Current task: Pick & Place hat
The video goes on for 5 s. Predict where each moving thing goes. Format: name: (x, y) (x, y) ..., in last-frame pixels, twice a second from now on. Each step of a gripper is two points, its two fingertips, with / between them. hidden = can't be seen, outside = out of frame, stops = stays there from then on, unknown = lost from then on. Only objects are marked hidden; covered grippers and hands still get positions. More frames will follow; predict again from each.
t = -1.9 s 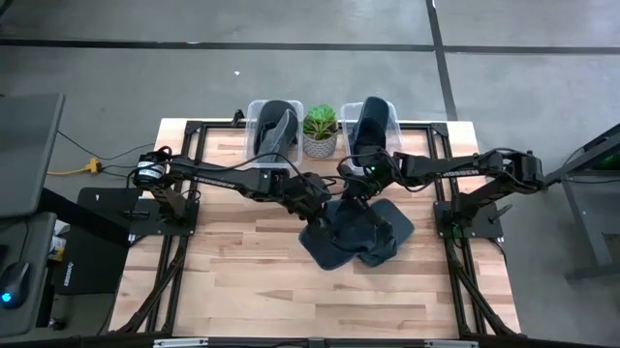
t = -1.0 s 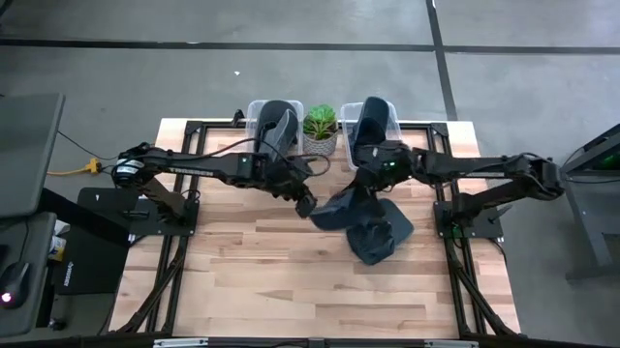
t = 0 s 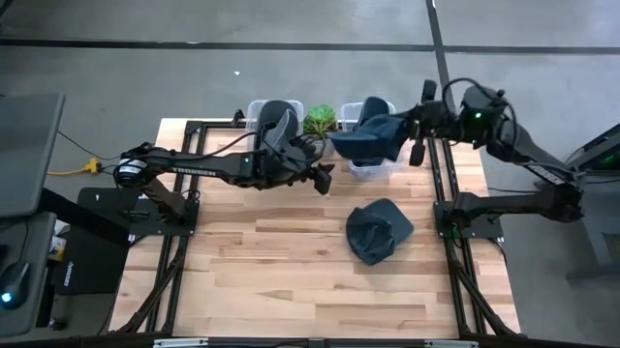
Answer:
dark blue baseball cap: (370, 139) (366, 117) (360, 102) (360, 103) (361, 103) (363, 100) (366, 99) (371, 102) (374, 105) (375, 104) (377, 99)
robot's left gripper: (324, 157)/(334, 164) (344, 139)/(353, 147) (362, 138)/(369, 146) (377, 123)/(384, 131) (378, 106)/(385, 115) (373, 101)/(381, 109) (372, 98)/(380, 105) (372, 97)/(379, 105) (373, 98)/(378, 104) (378, 100)/(378, 100) (378, 99)/(378, 99)
robot's right gripper: (383, 119)/(383, 119) (390, 90)/(390, 90) (379, 77)/(379, 77) (376, 82)/(376, 82) (374, 89)/(374, 89) (378, 95)/(378, 95) (385, 101)/(385, 101) (387, 117)/(387, 117) (389, 123)/(389, 123) (389, 123)/(389, 123) (394, 119)/(396, 105)

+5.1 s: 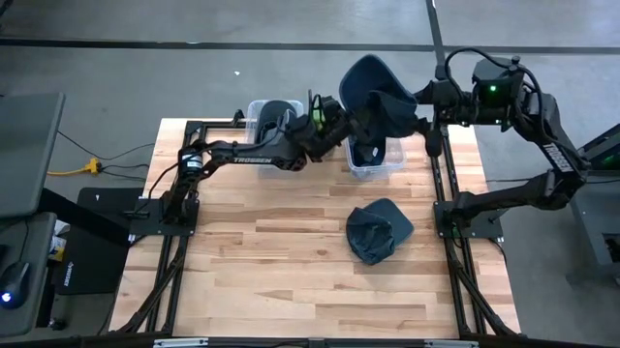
dark blue baseball cap: (378, 98) (380, 100) (379, 108) (378, 117) (375, 126) (374, 130) (374, 132) (374, 132) (375, 131) (378, 126) (382, 121)
robot's left gripper: (377, 97)/(377, 97) (374, 99)/(374, 99) (370, 104)/(370, 104) (371, 117)/(371, 117) (365, 124)/(365, 124) (363, 129)/(363, 129) (363, 129)/(363, 129) (364, 130)/(364, 130) (364, 129)/(364, 129) (370, 122)/(370, 122) (373, 118)/(373, 118)
robot's right gripper: (395, 120)/(398, 103) (409, 103)/(420, 81) (439, 92)/(456, 72) (430, 105)/(445, 84) (430, 109)/(444, 88) (432, 112)/(446, 91) (432, 113)/(445, 93) (420, 127)/(428, 105) (381, 112)/(387, 93) (389, 101)/(394, 87) (391, 102)/(397, 88)

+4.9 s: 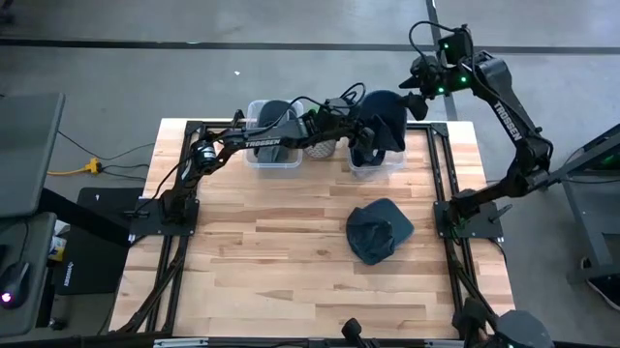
dark blue baseball cap: (381, 122) (386, 119) (387, 118) (386, 119) (381, 125) (375, 131) (371, 134) stops
robot's left gripper: (373, 118)/(373, 118) (374, 117)/(375, 117) (376, 117)/(376, 117) (375, 117)/(379, 121) (351, 105)/(359, 113) (325, 94)/(330, 101) (293, 76)/(299, 84) (290, 76)/(294, 84) (309, 111)/(311, 119) (338, 169)/(341, 176) (352, 205)/(355, 211)
robot's right gripper: (392, 102)/(398, 88) (386, 108)/(390, 97) (389, 101)/(390, 100) (389, 102)/(389, 101) (384, 105)/(384, 104) (374, 112)/(375, 112) (373, 120)/(373, 120) (375, 116)/(381, 111) (400, 117)/(408, 109) (428, 137)/(435, 126) (437, 147)/(443, 134)

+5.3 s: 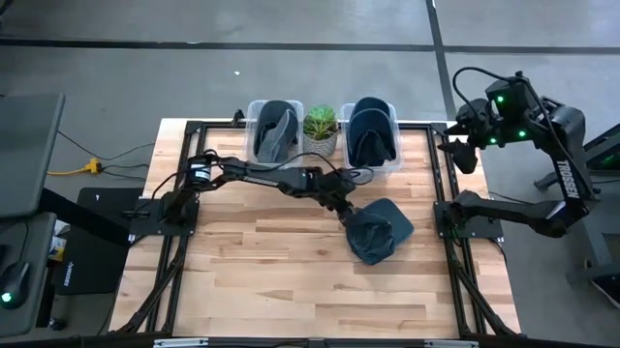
dark blue baseball cap: (379, 231) (381, 232) (387, 234) stops
robot's left gripper: (351, 206)/(355, 211) (359, 213)/(362, 221) (369, 219)/(372, 228) (373, 210)/(377, 220) (371, 211)/(375, 220) (371, 212)/(375, 222) (370, 212)/(374, 222) (370, 212)/(374, 222) (370, 215)/(374, 224) stops
robot's right gripper: (437, 147)/(442, 134) (437, 147)/(442, 134) (437, 147)/(442, 134) (437, 147)/(442, 134) (426, 189)/(427, 179) (435, 213)/(432, 200) (430, 200)/(426, 187) (408, 196)/(401, 182) (391, 241)/(383, 225) (413, 269)/(406, 254) (403, 259)/(398, 245)

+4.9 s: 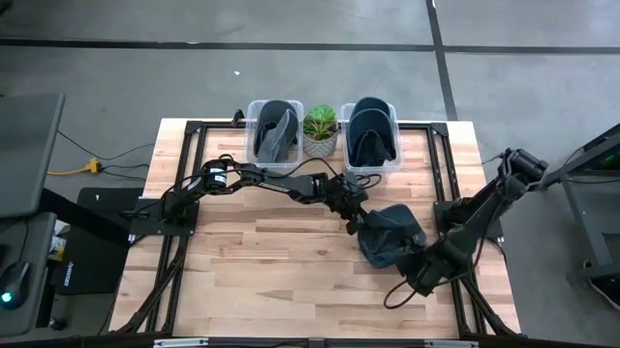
dark blue baseball cap: (390, 236) (390, 236) (392, 235) (396, 231) (393, 225) (392, 224) (384, 220) (371, 192) (371, 179) stops
robot's left gripper: (369, 219)/(372, 228) (369, 219)/(372, 228) (369, 220)/(372, 229) (367, 223)/(369, 231) (366, 216)/(368, 220) (376, 204)/(376, 206) (375, 174)/(375, 174) (343, 170)/(346, 171) (347, 176)/(350, 180) (359, 175)/(362, 181) (361, 174)/(364, 181)
robot's right gripper: (403, 261)/(398, 246) (405, 258)/(401, 245) (401, 248)/(400, 243) (406, 241)/(405, 240) (404, 233)/(404, 232) (408, 237)/(407, 236) (399, 229)/(398, 228) (388, 203)/(387, 203) (387, 189)/(387, 189) stops

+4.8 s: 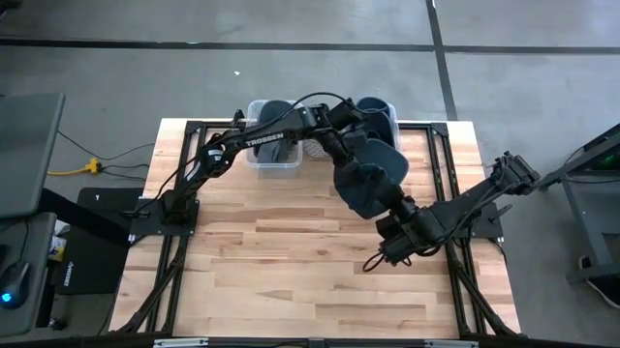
dark blue baseball cap: (371, 178) (371, 177) (371, 178) (372, 176) (373, 172) (377, 165) (381, 157) (387, 145) (389, 138) (394, 128) (395, 128)
robot's left gripper: (361, 175)/(364, 182) (362, 178)/(362, 179) (362, 177)/(362, 177) (362, 176)/(362, 176) (363, 172)/(363, 172) (367, 163)/(367, 163) (371, 157)/(371, 157) (379, 145)/(379, 145) (381, 140)/(381, 140) (384, 129)/(384, 129) (382, 127)/(382, 127)
robot's right gripper: (386, 188)/(386, 188) (386, 187)/(386, 186) (387, 188)/(385, 185) (397, 188)/(394, 180) (406, 181)/(409, 168) (407, 165)/(412, 152) (419, 156)/(425, 145) (424, 151)/(430, 141) (428, 146)/(435, 134) (441, 112)/(452, 96) (413, 108)/(421, 91)

